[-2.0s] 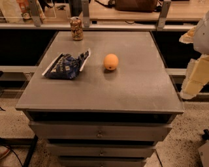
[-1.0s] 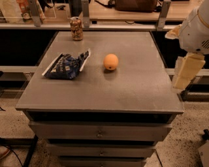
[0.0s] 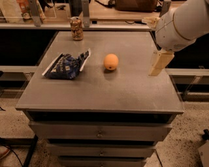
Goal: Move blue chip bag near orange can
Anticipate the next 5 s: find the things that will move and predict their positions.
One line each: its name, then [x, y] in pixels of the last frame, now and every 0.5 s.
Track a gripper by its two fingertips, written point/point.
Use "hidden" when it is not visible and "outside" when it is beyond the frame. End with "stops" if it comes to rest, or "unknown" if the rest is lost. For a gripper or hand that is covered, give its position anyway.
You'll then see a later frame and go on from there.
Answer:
robot gripper: [142, 21]/[152, 75] [143, 20]/[151, 75] [133, 21]/[140, 73] [120, 22]/[127, 73] [111, 22]/[118, 73] [101, 24]/[111, 75] [93, 28]/[106, 77] [88, 28]/[101, 76] [84, 36]/[95, 71] [83, 45]/[89, 65] [84, 51]/[87, 61]

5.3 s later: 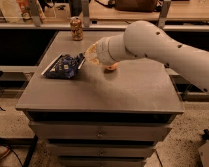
robot gripper: [85, 55]/[86, 58] [88, 52]/[89, 55] [89, 50]/[90, 54] [90, 48]/[91, 53] [88, 44]/[94, 63] [85, 34]/[100, 73] [80, 33]/[99, 79] [76, 38]/[92, 75] [77, 48]/[84, 68] [79, 54]/[82, 62] [80, 57]/[81, 60]

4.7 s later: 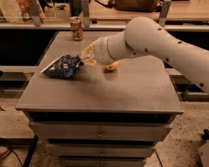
blue chip bag: [64, 66] [65, 66] [64, 65] [66, 60] [68, 56] [73, 51] [78, 49] [81, 46] [82, 45] stops
robot gripper: [80, 56]/[81, 60] [80, 56]/[81, 60] [79, 55]/[80, 59] [80, 50]/[82, 54] [84, 48]/[85, 51] [89, 44]/[89, 47] [92, 39]/[93, 43] [94, 37]/[95, 40] [96, 36]/[97, 39] stops

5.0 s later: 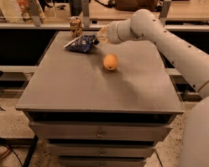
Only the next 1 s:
robot gripper: [96, 35]/[97, 38] [98, 29]/[101, 42] [103, 12]/[109, 53]

